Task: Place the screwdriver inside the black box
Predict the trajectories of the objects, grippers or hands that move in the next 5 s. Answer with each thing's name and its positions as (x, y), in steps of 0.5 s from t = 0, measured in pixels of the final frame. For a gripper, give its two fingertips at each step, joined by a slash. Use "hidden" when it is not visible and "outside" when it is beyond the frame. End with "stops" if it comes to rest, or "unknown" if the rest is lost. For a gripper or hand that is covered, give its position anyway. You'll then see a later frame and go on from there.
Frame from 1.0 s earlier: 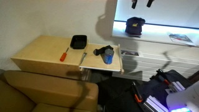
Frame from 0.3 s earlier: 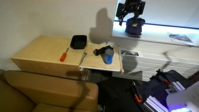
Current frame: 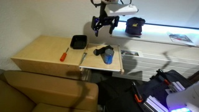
orange-handled screwdriver: (64, 55) (64, 55) (64, 55) (64, 55) (64, 55) (64, 55) (64, 55) (64, 55) (64, 55) (64, 51) (66, 40)
gripper: (109, 33)/(97, 35) (100, 34)/(87, 35) (86, 44)/(72, 44) (77, 46)/(63, 45) (74, 53)/(61, 51) (69, 56)/(57, 54) (67, 56)/(56, 55) (68, 59)/(57, 59) (65, 59)/(60, 59) (65, 55)/(61, 55) (65, 42)/(61, 41)

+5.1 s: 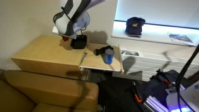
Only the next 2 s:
orange-handled screwdriver: (67, 37) (74, 40) (80, 42) (80, 44) (78, 44)
gripper: (68, 39)/(64, 38) (80, 39)/(76, 38) (82, 45)/(78, 44) (82, 47)/(76, 46) (80, 44)/(70, 40)

